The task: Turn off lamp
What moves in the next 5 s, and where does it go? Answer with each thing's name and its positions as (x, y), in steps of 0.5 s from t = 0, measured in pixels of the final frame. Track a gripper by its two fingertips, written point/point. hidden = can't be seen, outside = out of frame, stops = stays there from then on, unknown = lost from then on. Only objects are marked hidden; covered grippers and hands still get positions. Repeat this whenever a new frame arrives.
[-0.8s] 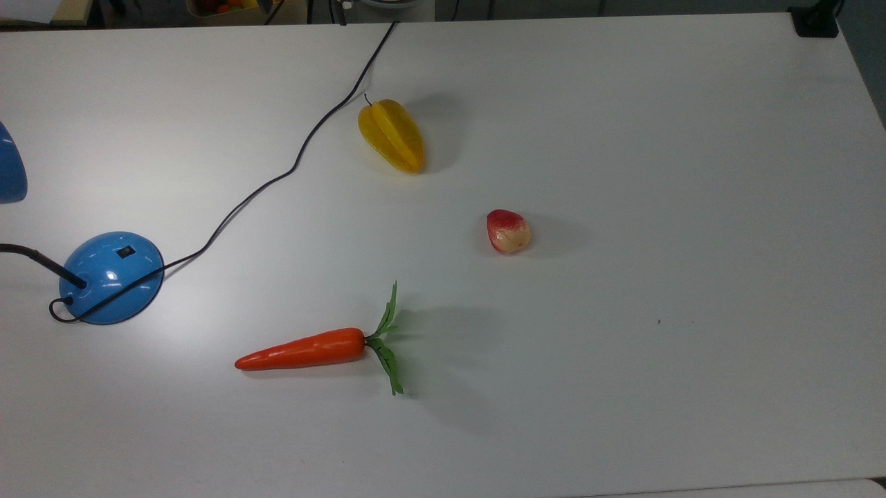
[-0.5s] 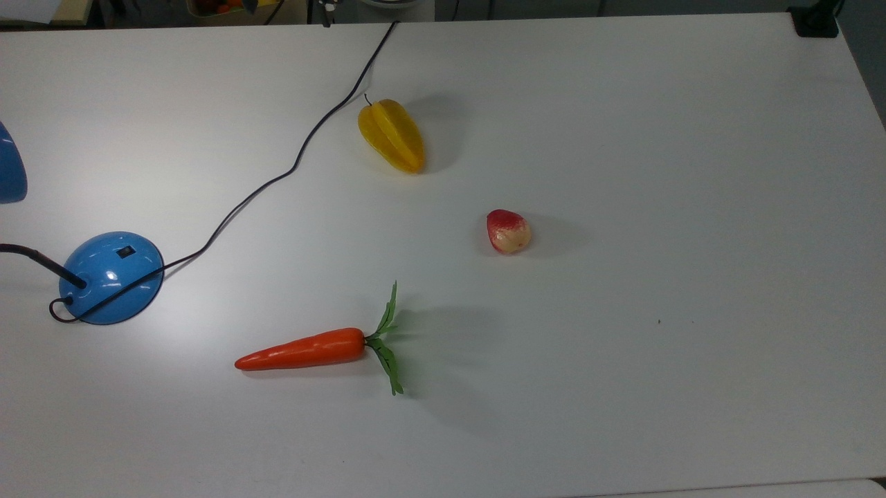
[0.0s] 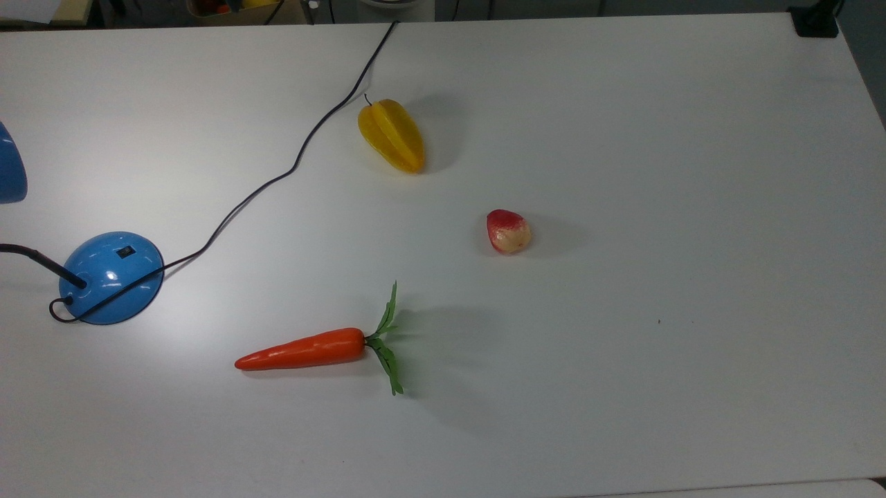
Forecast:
gripper: (238, 7)/(308, 17) (225, 27)/(295, 38) (170, 92)/(233, 110) (151, 153)/(180, 165) (130, 195)/(130, 196) (118, 219)/(119, 219) (117, 235)/(117, 236) (123, 245)/(124, 245) (129, 249)/(130, 249) stops

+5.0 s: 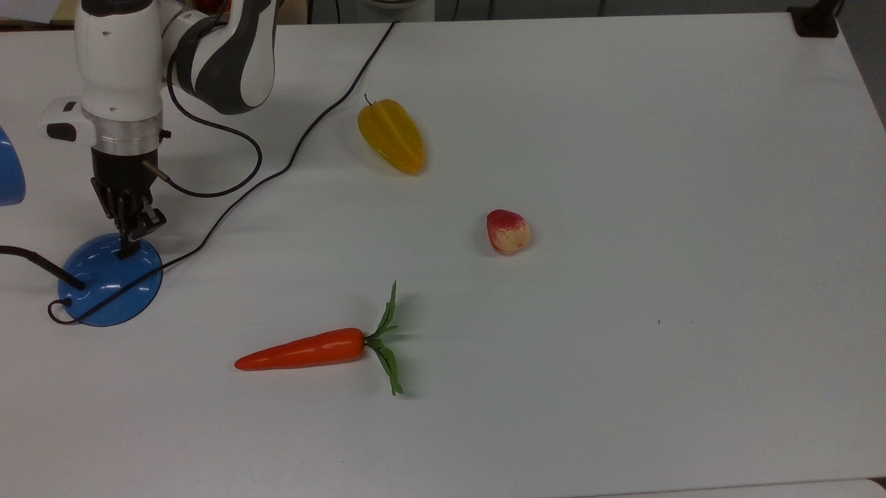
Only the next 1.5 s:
gripper: (132, 250)/(132, 251) (181, 226)/(182, 226) (306, 120)/(309, 121) (314, 51)/(357, 50)

